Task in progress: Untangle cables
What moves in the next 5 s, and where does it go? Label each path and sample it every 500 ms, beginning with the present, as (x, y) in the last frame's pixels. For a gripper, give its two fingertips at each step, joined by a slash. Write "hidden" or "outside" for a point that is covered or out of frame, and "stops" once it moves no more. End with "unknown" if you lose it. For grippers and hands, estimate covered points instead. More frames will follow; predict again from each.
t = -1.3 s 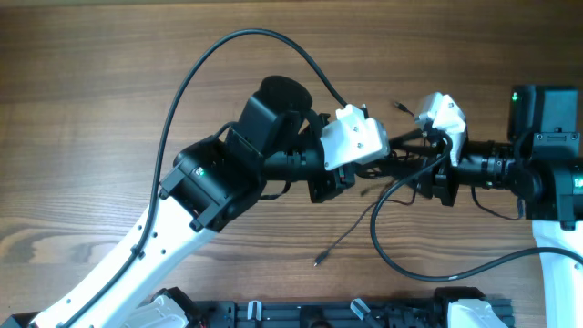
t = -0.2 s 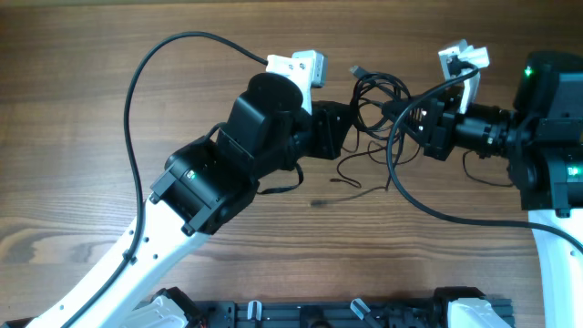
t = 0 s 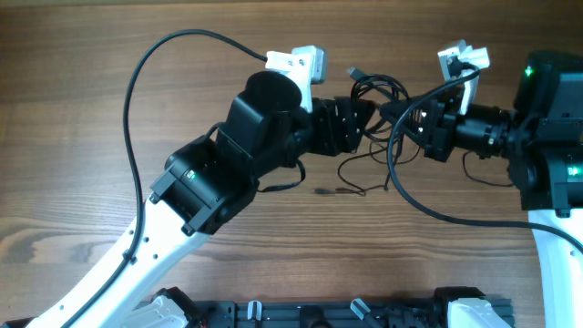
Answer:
short thin black cable: (372, 143) (370, 140) (368, 137) (363, 132) (349, 123) (334, 115) (321, 108) (347, 110) (362, 120) (369, 125) (374, 129)
thick black cable: (381, 104) (377, 106) (372, 109) (366, 110) (353, 102) (339, 95) (328, 89) (351, 93) (367, 110) (374, 110) (380, 106)
long thin black cable: (383, 151) (379, 150) (376, 149) (372, 147) (365, 145) (359, 143) (349, 137) (359, 140) (365, 143) (370, 143) (374, 143)
robot's left gripper: (336, 106)/(372, 108) (357, 102)/(358, 103) (328, 98)/(328, 98) (356, 113)/(357, 113) (356, 105)/(356, 105) (325, 100)/(325, 100) (304, 86)/(304, 85) (338, 82)/(338, 82) (361, 113)/(362, 114) (345, 93)/(345, 93) (369, 99)/(369, 99)
robot's right gripper: (382, 109)/(383, 108) (378, 114)/(380, 111) (380, 114)/(394, 102) (374, 124)/(386, 99) (380, 115)/(381, 114) (378, 118)/(378, 118) (376, 118)/(391, 99) (376, 118)/(404, 96) (391, 109)/(427, 99) (381, 121)/(412, 105) (381, 118)/(412, 100)

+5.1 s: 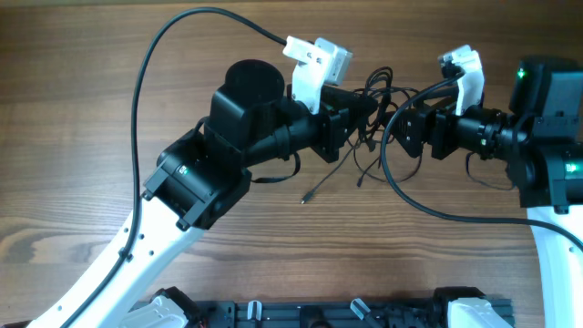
short thin black cable: (375, 129) (370, 121) (364, 114) (359, 106) (344, 114) (374, 168) (377, 148) (379, 132) stops
thick black cable: (381, 105) (373, 98) (366, 91) (359, 84) (344, 93) (384, 147) (386, 120) (388, 97) (388, 92) stops
long thin black cable: (375, 143) (376, 136) (376, 130) (376, 123) (363, 129) (381, 169) (386, 157) (390, 146) stops
robot's left gripper: (375, 104)/(375, 104) (392, 105)/(392, 106) (365, 84)/(365, 84) (344, 76)/(344, 76) (333, 88)/(334, 88) (375, 141)/(375, 141) (330, 82)/(376, 109) (316, 93)/(366, 94) (317, 102)/(364, 103) (350, 101)/(372, 103) (364, 99)/(364, 99)
robot's right gripper: (381, 117)/(412, 100) (382, 101)/(414, 89) (400, 116)/(445, 117) (421, 110)/(468, 127) (386, 117)/(425, 104) (377, 141)/(398, 106) (392, 113)/(392, 112) (398, 88)/(399, 87) (394, 83)/(395, 82) (393, 83)/(393, 82) (390, 89)/(396, 82)

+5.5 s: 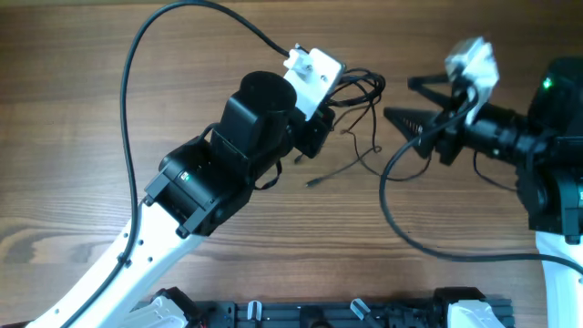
short thin black cable: (348, 114) (362, 133) (358, 124) (355, 115) (353, 119) (353, 132) (353, 145) (370, 137) (342, 130) (281, 124) (276, 167)
thick black cable: (351, 93) (370, 112) (369, 100) (369, 88) (369, 90) (369, 101) (369, 112) (381, 114) (354, 100) (279, 107) (289, 152)
long thin black cable: (366, 140) (376, 149) (375, 145) (375, 140) (372, 141) (369, 145) (366, 149) (375, 151) (371, 140) (319, 144) (296, 173)
robot's left gripper: (328, 88)/(328, 88) (348, 107)/(348, 108) (367, 111)/(367, 112) (317, 95)/(317, 95) (320, 83)/(320, 83) (302, 80)/(303, 80) (332, 101)/(332, 101) (367, 128)/(367, 128) (310, 118)/(310, 118) (251, 110)/(251, 111) (273, 77)/(283, 80)
robot's right gripper: (385, 113)/(407, 86) (394, 106)/(398, 98) (395, 106)/(396, 102) (407, 78)/(407, 77) (445, 81)/(459, 83) (393, 113)/(432, 73) (382, 120)/(399, 63) (391, 63)/(436, 13) (439, 42)/(493, 36) (461, 46)/(518, 43) (409, 86)/(445, 51)

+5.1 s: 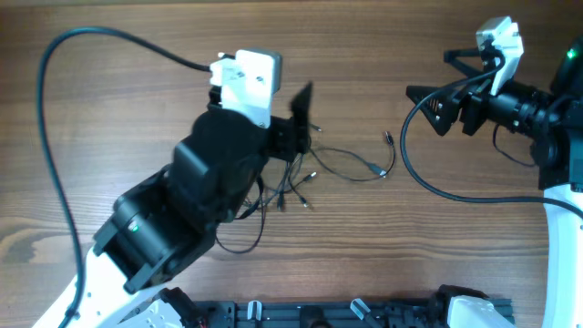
short thin black cable: (278, 178) (276, 173) (276, 173) (276, 173) (276, 173) (276, 173) (281, 160) (325, 128) (429, 99) (510, 125) (554, 175)
robot's left gripper: (260, 73)/(310, 85) (160, 103)/(218, 87) (136, 123)/(191, 101) stops
robot's right gripper: (408, 90)/(443, 57) (388, 100)/(416, 80) (270, 149)/(294, 136) (229, 184)/(254, 164) (223, 203)/(247, 183) (222, 195)/(237, 182) (227, 195)/(227, 195) (304, 84)/(304, 84) (457, 26)/(457, 26) outside outside

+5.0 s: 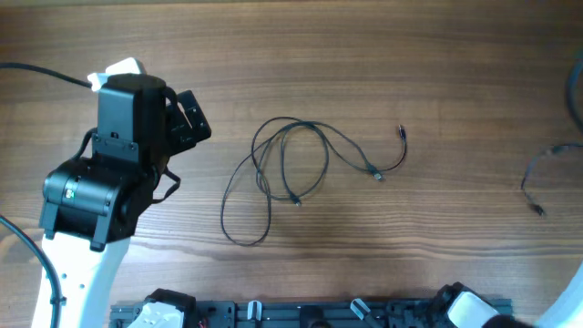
short thin black cable: (554, 173) (552, 192) stops
thick black cable: (306, 159) (306, 159) (306, 159) (306, 159) (306, 159) (306, 159) (305, 159) (296, 158) (301, 146) (357, 93) (458, 87)
robot's right gripper: outside outside outside (539, 93)/(566, 126) (389, 86)/(424, 95) (306, 149)/(343, 151) (286, 176)/(321, 184) (281, 170)/(290, 173) (283, 155)/(283, 155) (351, 81)/(351, 81) outside

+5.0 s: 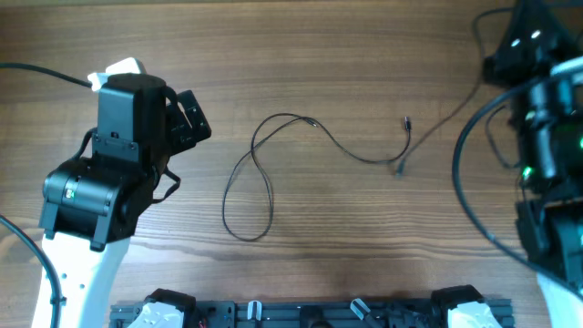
thick black cable: (465, 87) (547, 120) (576, 132) (555, 109) (540, 100) (525, 90) (519, 87) stops
robot's right gripper: outside outside outside outside (578, 34)/(578, 34) (514, 60)/(516, 62) (506, 84)/(525, 112) (506, 111)/(534, 144) (480, 105)/(509, 128) (386, 93)/(423, 99) (287, 114)/(326, 118)

